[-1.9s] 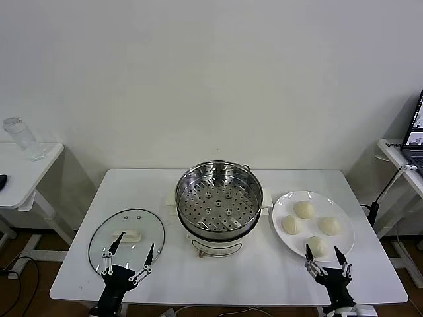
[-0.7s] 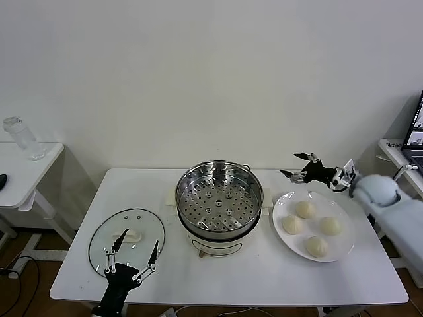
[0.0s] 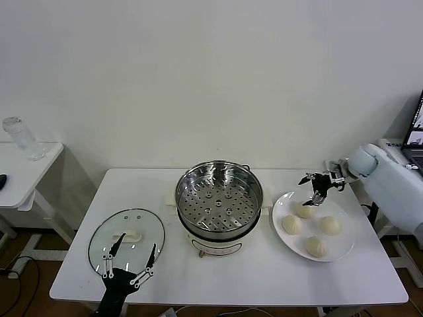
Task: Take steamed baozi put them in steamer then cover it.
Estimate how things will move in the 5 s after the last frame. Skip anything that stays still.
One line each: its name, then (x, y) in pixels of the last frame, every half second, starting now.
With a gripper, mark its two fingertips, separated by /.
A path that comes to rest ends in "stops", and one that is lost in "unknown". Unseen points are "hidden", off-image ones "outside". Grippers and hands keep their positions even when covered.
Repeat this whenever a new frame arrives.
white baozi: (305, 209) (305, 209) (304, 209) (299, 194) (266, 167) (231, 167) (218, 180) (216, 185) stops
robot's left gripper: (123, 235)/(155, 246) (124, 239)/(155, 250) (122, 239)/(153, 249) (119, 237)/(151, 247) (122, 236)/(154, 247) (119, 234)/(152, 244) (116, 233)/(149, 243) (108, 229)/(142, 238) (110, 229)/(143, 238) (116, 230)/(149, 240) (113, 231)/(146, 241)
robot's right gripper: (303, 187)/(308, 208) (306, 196)/(314, 216) (306, 201)/(314, 220) (302, 188)/(311, 205) (253, 150)/(271, 163) (221, 167)/(241, 173) (210, 180)/(231, 184) (209, 182)/(233, 187) (235, 162)/(256, 176) (290, 180)/(303, 201) (295, 206)/(305, 227)

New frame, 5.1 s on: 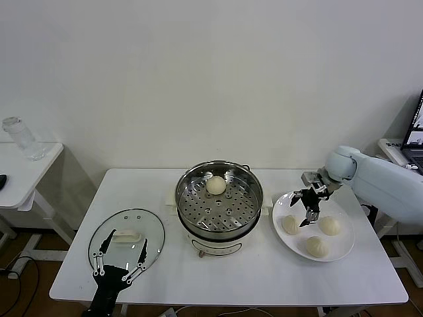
white baozi: (292, 225) (292, 225) (292, 222) (261, 206) (229, 191) (206, 195) (196, 206) stops
robot's left gripper: (113, 232)/(146, 241) (113, 233)/(146, 243) (111, 232)/(144, 241) (112, 228)/(146, 237) (113, 225)/(146, 234) (111, 225)/(144, 234) (110, 226)/(143, 234) (112, 224)/(145, 232) (113, 225)/(146, 233) (110, 227)/(143, 236) (109, 229)/(143, 237)
robot's right gripper: (295, 208)/(304, 229) (293, 215)/(302, 235) (294, 211)/(302, 228) (279, 169)/(289, 187) (229, 169)/(240, 186) (203, 189)/(213, 205) (195, 196)/(206, 216) (223, 175)/(235, 196) (300, 184)/(313, 206) (317, 219)/(331, 242) (316, 235)/(330, 258)

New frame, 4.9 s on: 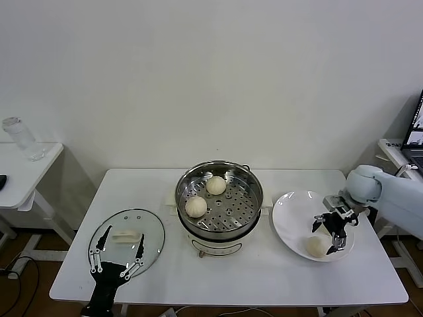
white baozi: (317, 246) (315, 242) (307, 221) (274, 192) (239, 195) (228, 210) (227, 217) (227, 222) stops
robot's right gripper: (317, 233)/(331, 256) (315, 238)/(327, 257) (309, 224)/(320, 242) (269, 171)/(285, 186) (228, 193)/(250, 198) (221, 216)/(243, 215) (217, 220)/(244, 217) (237, 177)/(262, 187) (309, 169)/(322, 190) (329, 200)/(339, 222) (332, 212)/(341, 233)

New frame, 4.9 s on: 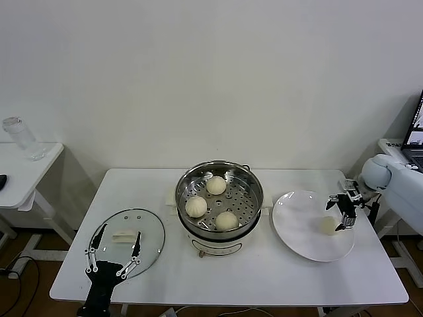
white baozi: (330, 226) (330, 226) (328, 220) (306, 195) (266, 174) (241, 184) (239, 194) (239, 197) stops
robot's left gripper: (104, 226)/(140, 235) (103, 226)/(138, 234) (102, 224)/(137, 232) (105, 221)/(140, 229) (103, 217)/(139, 225) (100, 216)/(136, 224) (95, 216)/(132, 223) (89, 211)/(126, 218) (80, 202)/(118, 209) (84, 205)/(113, 216) (99, 224)/(114, 238)
robot's right gripper: (331, 210)/(340, 232) (331, 215)/(340, 237) (330, 217)/(337, 234) (310, 184)/(318, 202) (260, 163)/(270, 181) (240, 177)/(251, 193) (238, 189)/(250, 204) (239, 184)/(253, 203) (226, 151)/(232, 177) (258, 104)/(236, 124) (310, 141)/(282, 145)

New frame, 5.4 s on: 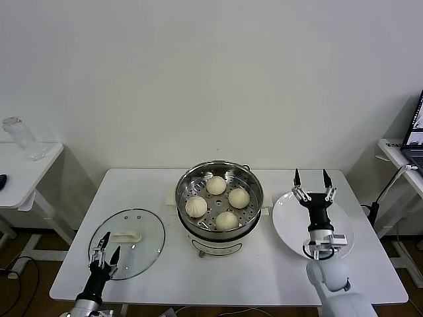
glass lid with white handle: (126, 244) (126, 244) (126, 244) (126, 244) (126, 243) (126, 243) (129, 213) (132, 183) (183, 184) (213, 192) (220, 193)
robot's left gripper: (109, 233)/(120, 247) (114, 231)/(124, 244) (116, 225)/(126, 238) (118, 219)/(127, 233) (120, 218)/(127, 228) (122, 224)/(124, 226) (102, 211)/(103, 212) (97, 158)/(100, 160) (172, 155)/(174, 158) (209, 164)/(209, 167) (218, 168)/(218, 171)
robot's right gripper: (327, 171)/(300, 171) (326, 193)/(299, 191) (321, 204)/(294, 202) (321, 207)/(294, 206) (319, 207)/(292, 206) (318, 205)/(291, 203) (317, 203)/(290, 201) (315, 202)/(288, 201) (324, 205)/(296, 204) (332, 210)/(303, 207) (336, 213)/(307, 210)

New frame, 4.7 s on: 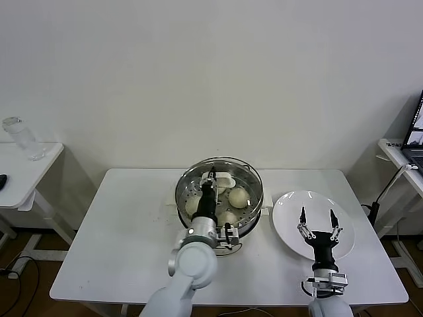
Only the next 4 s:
robot's left gripper: (213, 167)/(213, 169) (219, 169)/(219, 171) (219, 171)/(218, 173) (218, 171)/(218, 174) (218, 172)/(218, 176) (218, 170)/(218, 182) (209, 171)/(213, 191) (172, 159)/(195, 178) (116, 183)/(148, 190)

